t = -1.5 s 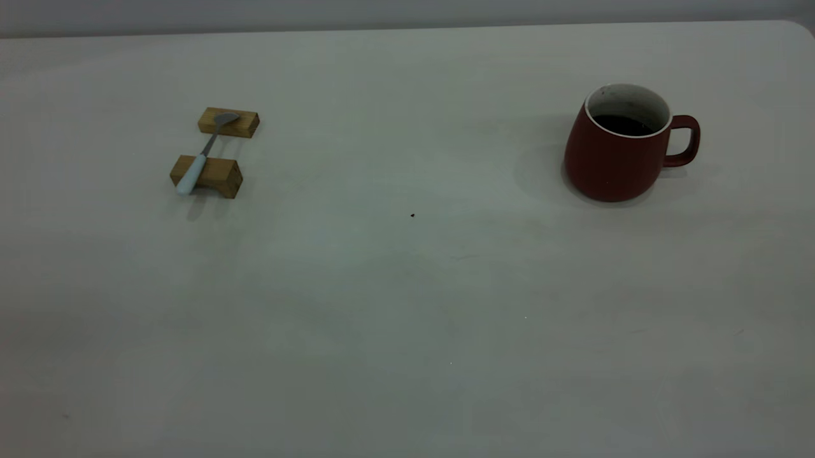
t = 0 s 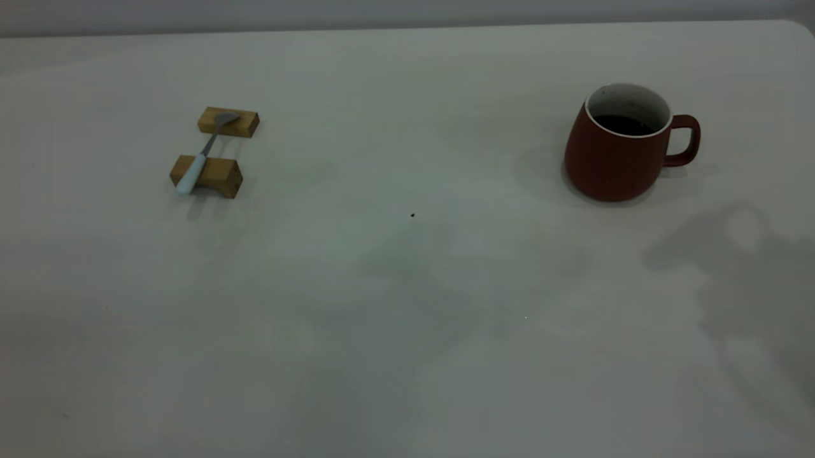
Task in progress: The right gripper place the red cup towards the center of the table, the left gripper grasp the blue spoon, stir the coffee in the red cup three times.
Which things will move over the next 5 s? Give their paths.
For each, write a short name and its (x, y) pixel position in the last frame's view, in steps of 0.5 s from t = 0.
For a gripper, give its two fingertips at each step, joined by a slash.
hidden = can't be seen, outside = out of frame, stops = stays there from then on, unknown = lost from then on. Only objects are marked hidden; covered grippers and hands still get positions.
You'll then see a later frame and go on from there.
red cup of coffee: (624, 142) (624, 142) (624, 142) (612, 140) (591, 140) (534, 153) (477, 166) (440, 174) stops
robot's right gripper: outside (747, 129)/(766, 82) (702, 154)/(703, 109) (672, 164)/(668, 122) (646, 151)/(646, 141) (580, 166)/(580, 155) (498, 180)/(500, 168) (485, 181)/(488, 168) (488, 174)/(497, 124) outside outside

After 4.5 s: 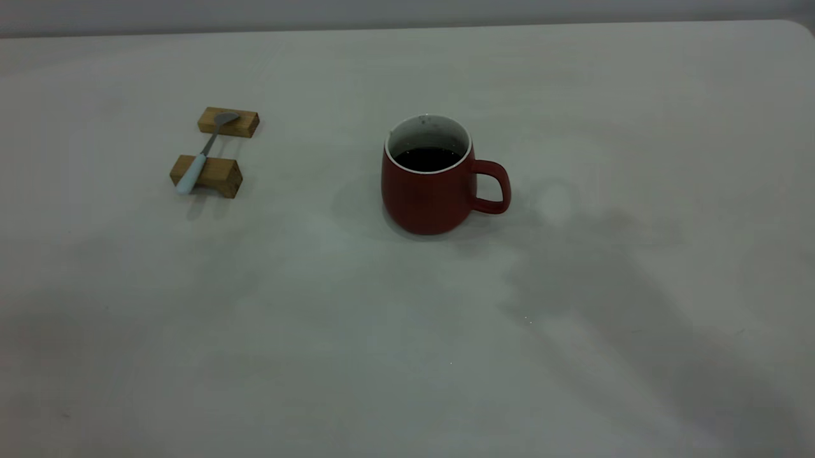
robot's left gripper: outside outside outside outside outside outside outside outside (63, 116)/(135, 113) (134, 175)/(192, 175) (174, 195)/(201, 195)

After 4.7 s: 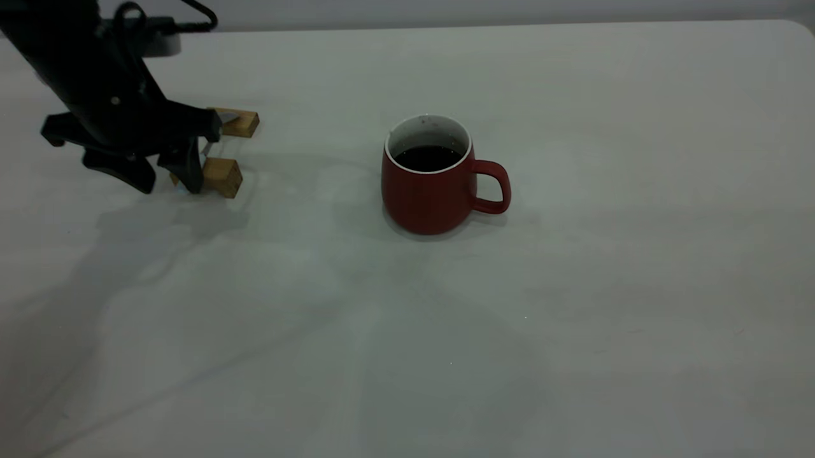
spoon with light blue handle: (206, 154) (203, 154) (264, 75) (411, 35) (427, 120) (428, 125) (429, 131) (446, 147) (452, 129) (417, 136) (438, 140)
robot's left gripper: (150, 185)/(199, 184) (181, 194)/(195, 194) (258, 102)/(272, 92) outside (462, 66)/(465, 55) (484, 80)/(484, 68) (463, 95)/(464, 82) (475, 112)/(477, 101) (479, 88)/(480, 76) (447, 109)/(450, 96) (476, 103)/(478, 90)

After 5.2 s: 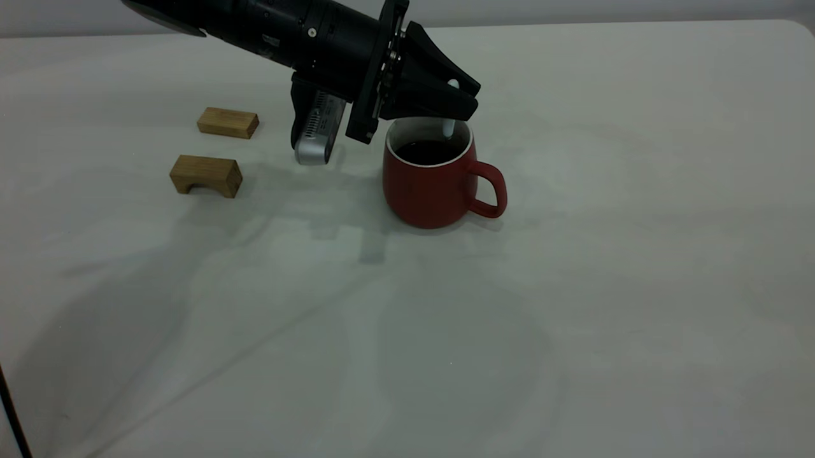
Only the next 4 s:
spoon with light blue handle: (447, 141) (424, 159) (408, 154) stops
robot's left gripper: (474, 111)/(476, 96) (464, 115)/(485, 65) (385, 42)/outside outside outside outside outside outside outside

